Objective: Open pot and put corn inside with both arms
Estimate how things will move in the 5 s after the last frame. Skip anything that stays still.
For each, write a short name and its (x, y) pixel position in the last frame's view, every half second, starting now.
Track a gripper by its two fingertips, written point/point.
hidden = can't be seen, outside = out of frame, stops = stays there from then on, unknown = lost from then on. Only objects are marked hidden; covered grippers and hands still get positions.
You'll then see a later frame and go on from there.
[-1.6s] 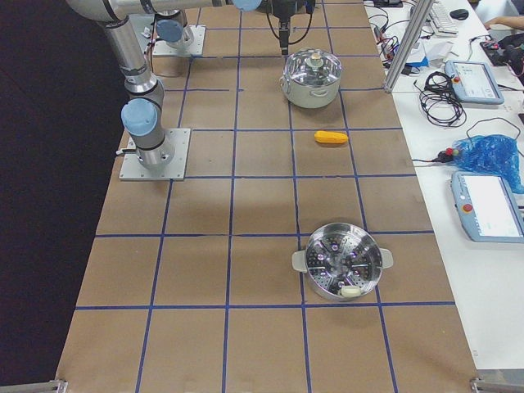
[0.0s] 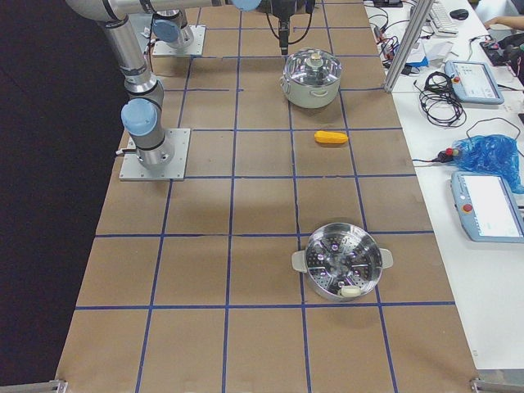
glass pot lid: (313, 65) (313, 65) (313, 64) (314, 61) (316, 58) (317, 54) (317, 46) (317, 38) (317, 31) (315, 35) (314, 39)
left gripper: (284, 55)/(284, 50) (284, 55)/(284, 50) (284, 55)/(284, 50) (284, 56)/(284, 51) (285, 56)/(284, 51) (288, 62)/(288, 57) (305, 86)/(304, 81) (322, 111)/(321, 105) (337, 134)/(336, 127) (336, 137)/(335, 131) (334, 141)/(333, 134)
right gripper: outside outside (320, 48)/(320, 44) (320, 49)/(320, 44) (320, 50)/(320, 45) (319, 48)/(319, 44) (320, 40)/(320, 37) (320, 32)/(320, 29) (320, 25)/(320, 22) stops

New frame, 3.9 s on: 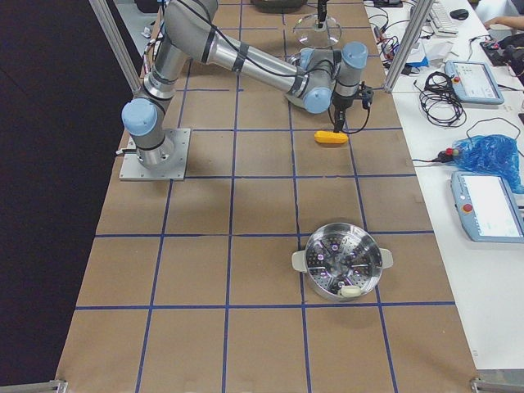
yellow corn cob: (331, 138) (331, 138) (331, 138) (331, 138) (331, 107) (328, 81) (321, 79) (316, 78) stops
left gripper: (337, 133)/(337, 127) (336, 137)/(335, 130) (334, 141)/(334, 133) (333, 141)/(332, 134) (332, 110)/(332, 104) (329, 84)/(329, 79) (323, 82)/(322, 77) (317, 82)/(317, 76) (314, 68)/(314, 63) (304, 57)/(304, 52) (277, 54)/(278, 49)

